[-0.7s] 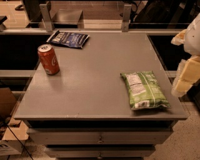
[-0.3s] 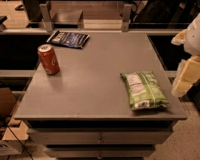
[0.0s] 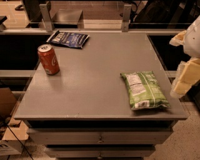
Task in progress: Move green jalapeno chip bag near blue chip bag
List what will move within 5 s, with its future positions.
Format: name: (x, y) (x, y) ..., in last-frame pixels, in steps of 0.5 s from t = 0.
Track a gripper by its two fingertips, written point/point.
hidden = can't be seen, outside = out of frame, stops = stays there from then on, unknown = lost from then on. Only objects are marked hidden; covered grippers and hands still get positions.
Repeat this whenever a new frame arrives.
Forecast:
green jalapeno chip bag: (145, 91) (145, 91) (145, 91) (145, 91) (145, 90) (143, 84) (137, 70) (133, 66) (123, 53) (112, 37) (107, 29)
robot gripper: (170, 43)/(174, 96) (163, 54)/(165, 104) (155, 65)/(157, 110) (149, 74)/(148, 111) (145, 75)/(145, 102) (142, 70)/(142, 91) (137, 56)/(137, 74) (134, 52)/(134, 70) (125, 40)/(124, 58) (115, 25)/(114, 43) (111, 19)/(109, 34)

